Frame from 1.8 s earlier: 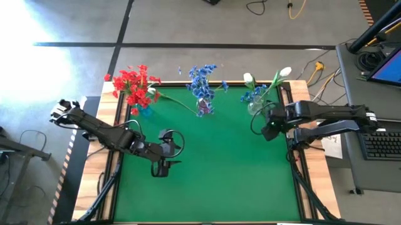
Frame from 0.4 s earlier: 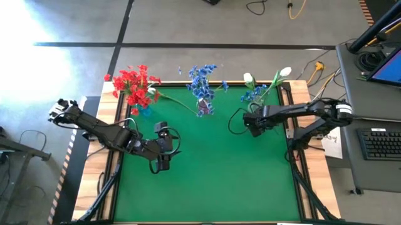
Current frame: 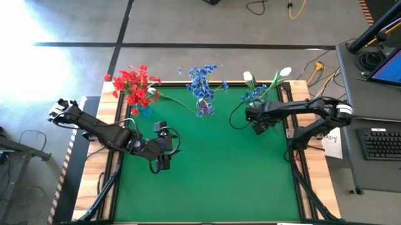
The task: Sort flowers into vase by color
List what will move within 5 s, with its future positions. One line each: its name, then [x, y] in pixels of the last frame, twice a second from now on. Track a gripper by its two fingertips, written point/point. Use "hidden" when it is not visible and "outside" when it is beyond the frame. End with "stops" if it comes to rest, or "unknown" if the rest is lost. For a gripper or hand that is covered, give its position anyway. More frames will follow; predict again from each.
blue flower sprig: [254, 98] [254, 98] [255, 98] [257, 100] [259, 103] [264, 110] [268, 116] [268, 115] [268, 114] [265, 113] [260, 114]
robot's left gripper: [180, 138]/[180, 150] [180, 137]/[181, 149] [180, 137]/[181, 149] [180, 137]/[181, 149] [180, 137]/[181, 149] [180, 137]/[181, 149] [180, 137]/[181, 149] [180, 138]/[181, 149] [178, 145]/[179, 156] stops
robot's right gripper: [267, 124]/[274, 119] [266, 126]/[272, 121] [268, 124]/[271, 122] [270, 126]/[270, 125] [274, 127]/[274, 127] [275, 136]/[275, 136] [273, 146]/[274, 146] [264, 131]/[272, 128] [265, 132]/[273, 129] [262, 130]/[267, 129] [264, 130]/[265, 130]

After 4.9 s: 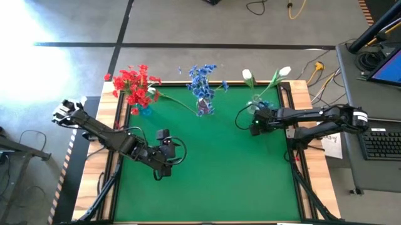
blue flower sprig: [262, 112] [253, 121] [244, 129] [235, 138] [226, 131] [215, 132] [205, 136] [203, 137] [202, 130] [208, 110] [222, 96]
robot's left gripper: [180, 147]/[180, 158] [180, 146]/[180, 157] [181, 146]/[181, 158] [190, 155]/[188, 166] [195, 150]/[194, 162] [201, 147]/[201, 160] [203, 149]/[203, 156] [200, 143]/[200, 143] [198, 139]/[198, 139] [198, 129]/[200, 138] [192, 118]/[195, 128]
robot's right gripper: [264, 130]/[265, 129] [273, 135]/[273, 135] [269, 144]/[270, 144] [248, 152]/[248, 152] [221, 144]/[221, 143] [201, 146]/[201, 145] [198, 147]/[198, 146] [197, 143]/[196, 137] [190, 138]/[191, 134] [200, 115]/[200, 115] [211, 108]/[211, 107]

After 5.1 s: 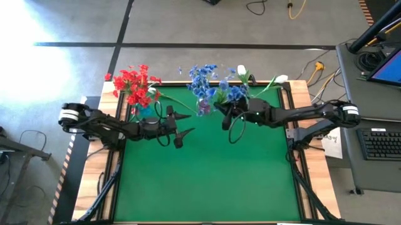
blue flower sprig: [226, 96] [229, 90] [230, 89] [230, 89] [230, 89] [230, 89] [229, 89] [230, 89] [229, 89] [229, 88] [226, 89]
robot's left gripper: [192, 117]/[195, 128] [192, 107]/[196, 116] [199, 98]/[204, 106] [201, 100]/[205, 110] [199, 99]/[206, 112] [201, 99]/[208, 111] [202, 98]/[210, 109] [203, 95]/[211, 106] stops
robot's right gripper: [214, 104]/[214, 104] [218, 93]/[218, 93] [219, 91]/[219, 91] [219, 91]/[219, 91] [219, 91]/[219, 91] [219, 91]/[219, 91] [219, 91]/[219, 91] [219, 91]/[219, 91] [219, 89]/[219, 89] [218, 90]/[218, 89] [214, 88]/[214, 88]

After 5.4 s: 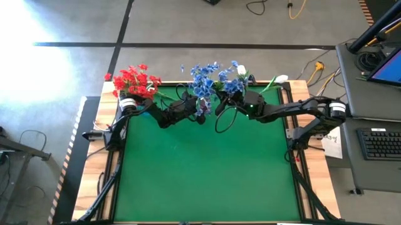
blue flower sprig: [226, 89] [224, 89] [223, 89] [222, 89] [222, 89] [222, 88] [222, 89] [221, 88] [216, 87] [210, 85] [207, 85]
robot's right gripper: [213, 88]/[213, 87] [212, 89]/[212, 89] [211, 91]/[211, 91] [211, 91]/[211, 91] [211, 91]/[212, 91] [212, 90]/[213, 89] [211, 90]/[211, 90] [210, 90]/[210, 90] [209, 90]/[209, 90] [200, 92]/[200, 92] [201, 94]/[201, 93]

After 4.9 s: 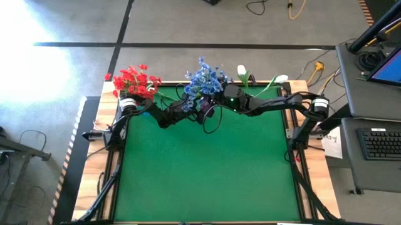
robot's right gripper: [200, 93]/[201, 93] [203, 94]/[203, 94] [203, 95]/[205, 92] [205, 93]/[207, 88] [206, 91]/[206, 90] [207, 91]/[207, 91] [208, 91]/[208, 90] [208, 92]/[208, 91] [208, 92]/[212, 88] [210, 94]/[213, 89] [211, 95]/[214, 90]

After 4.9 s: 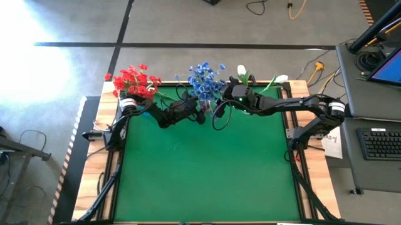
robot's left gripper: [204, 97]/[210, 105] [204, 97]/[210, 105] [203, 95]/[210, 103] [197, 103]/[203, 111] [189, 111]/[193, 121] [189, 112]/[191, 122] [188, 106]/[191, 116] [189, 105]/[191, 115] [190, 110]/[192, 120] [192, 120]/[193, 130] [189, 129]/[189, 140]
robot's right gripper: [211, 95]/[214, 90] [213, 96]/[217, 90] [216, 96]/[219, 91] [217, 98]/[220, 93] [221, 106]/[224, 101] [220, 114]/[223, 108] [221, 115]/[224, 109] [224, 120]/[227, 114] [231, 124]/[234, 119] [236, 130]/[239, 125] [223, 141]/[225, 135]

